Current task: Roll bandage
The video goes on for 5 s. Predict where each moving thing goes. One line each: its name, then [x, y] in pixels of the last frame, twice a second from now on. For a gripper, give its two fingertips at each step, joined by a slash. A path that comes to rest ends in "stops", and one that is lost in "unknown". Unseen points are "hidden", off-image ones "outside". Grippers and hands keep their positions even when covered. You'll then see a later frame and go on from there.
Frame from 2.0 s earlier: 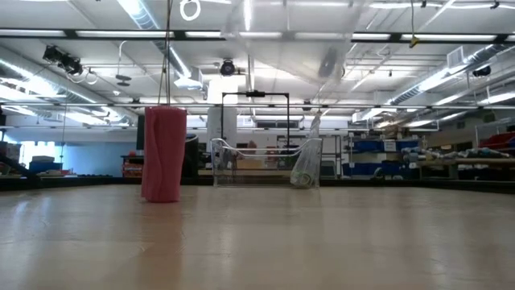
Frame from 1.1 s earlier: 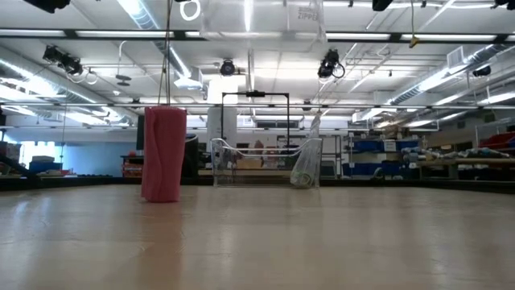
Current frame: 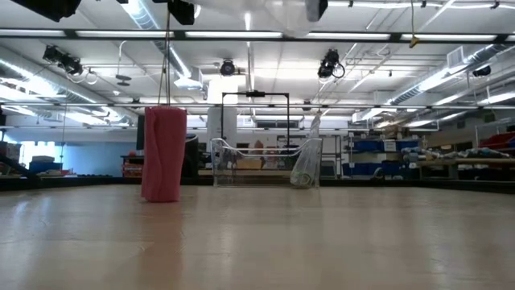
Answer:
red rolled bandage: [164, 154] [164, 154] [164, 154] [164, 154] [164, 154] [164, 154] [164, 154] [164, 154] [164, 150] [173, 89] [223, 14]
clear plastic zipper bag: [259, 5] [256, 10] [253, 15] [244, 30] [231, 52] [218, 64] [194, 79] [175, 90] [174, 90] [179, 89] [201, 71]
robot's left gripper: outside outside outside outside [219, 2]/[219, 2] [207, 2]/[207, 2] [191, 24]/[191, 24] [177, 48]/[177, 48] [177, 48]/[177, 48] [178, 48]/[178, 48] [188, 32]/[188, 32]
robot's right gripper: outside outside outside outside [297, 21]/[294, 32] [333, 25]/[326, 38] [248, 69]/[249, 82] [166, 103]/[180, 120] [153, 118]/[168, 130] [163, 57]/[166, 60] outside

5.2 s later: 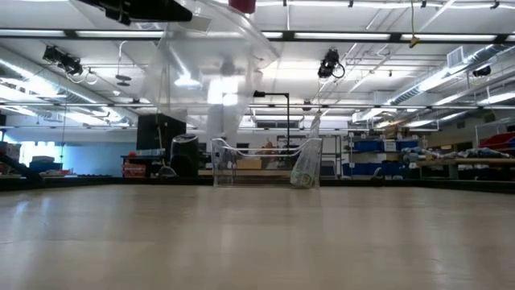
red rolled bandage: [242, 1] [241, 1] [240, 3] [243, 4] [240, 6] [234, 5] [229, 3] hidden hidden [236, 5] [242, 9]
clear plastic zipper bag: [209, 62] [207, 61] [196, 61] [193, 57] [183, 49] [181, 38] [182, 28] [183, 23] [188, 22] [191, 22] [196, 23]
robot's left gripper: [192, 17]/[192, 17] [192, 13]/[192, 13] [192, 10]/[192, 10] [193, 5]/[193, 5] [195, 1]/[195, 1] outside outside outside outside outside outside

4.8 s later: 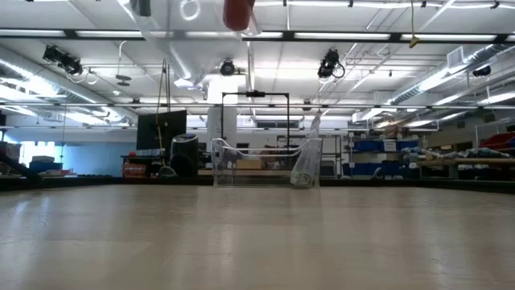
red rolled bandage: [239, 7] [243, 11] [243, 13] [243, 14] hidden hidden [203, 2] hidden [213, 3] [221, 6] [216, 5]
clear plastic zipper bag: [193, 23] [197, 22] [199, 20] [196, 18] [187, 15] [177, 11] [183, 10] [175, 5] [197, 5] [205, 6] [202, 5]

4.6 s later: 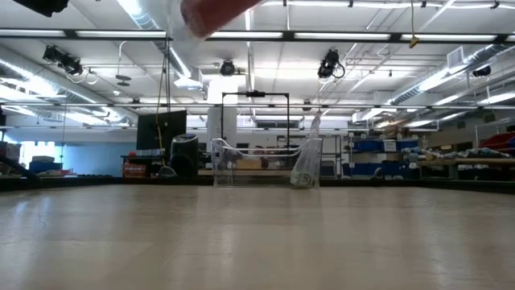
red rolled bandage: [223, 6] [215, 5] [207, 3] [199, 1] [231, 13] [235, 72] [250, 106] [267, 103] [267, 105] [266, 108] [263, 109]
clear plastic zipper bag: [205, 6] [201, 5] [197, 3] [193, 2] [208, 11] [217, 54] [233, 79] [248, 79] [250, 80] [251, 81] [247, 82]
robot's left gripper: outside outside outside outside outside [230, 12]/[230, 12] [241, 13]/[241, 13] [247, 9]/[247, 9] [246, 14]/[246, 14] stops
robot's right gripper: outside outside outside outside outside outside outside/[234, 7] outside outside/[254, 4] [252, 2]/[251, 6] [253, 4]/[252, 14]

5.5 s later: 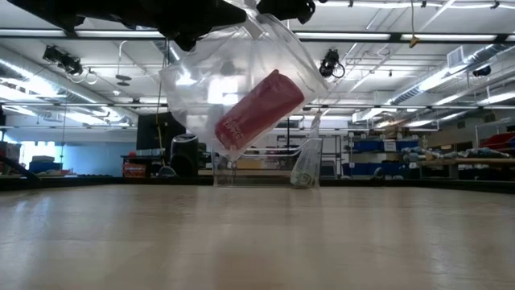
red rolled bandage: [260, 110] [262, 110] [263, 112] [261, 113] [260, 115] [262, 115] [259, 115] [239, 115] [240, 112] [264, 115] [265, 118]
clear plastic zipper bag: [243, 83] [245, 83] [246, 84] [245, 85] [244, 86] [245, 86] [245, 86] [234, 83] [232, 83] [245, 85] [244, 87]
robot's right gripper: [260, 11]/[258, 20] [261, 3]/[259, 14] outside/[257, 10] [258, 4]/[257, 17] [251, 3]/[250, 13] [252, 4]/[252, 15] [252, 7]/[252, 13] [258, 17]/[257, 20] [274, 40]/[274, 42] [269, 18]/[267, 28] [266, 4]/[264, 15]

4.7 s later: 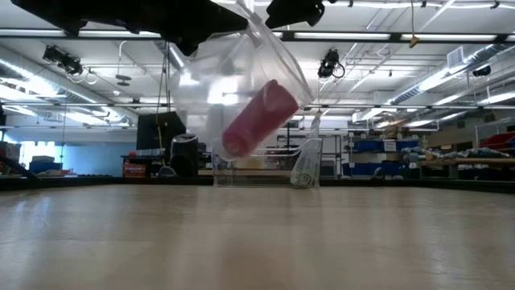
red rolled bandage: [260, 118] [266, 117] [261, 113] [236, 111] [238, 107] [234, 87] [238, 82] [243, 79] [253, 77] [266, 77] [263, 81]
clear plastic zipper bag: [241, 86] [245, 87] [246, 85] [231, 80] [231, 78] [226, 57] [228, 54] [231, 52] [237, 51] [247, 51] [247, 57]
robot's left gripper: [247, 23]/[247, 23] [247, 22]/[247, 22] [247, 18]/[247, 18] [248, 14]/[248, 14] [248, 8]/[248, 8] outside outside outside outside outside outside
robot's right gripper: [270, 14]/[268, 25] [261, 6]/[258, 18] [257, 13]/[256, 15] [264, 22]/[263, 24] [275, 33]/[274, 35] [286, 44]/[285, 46] [298, 54]/[297, 56] [310, 63]/[308, 65] [315, 67]/[314, 68] [316, 31]/[310, 41] [289, 21]/[286, 26]

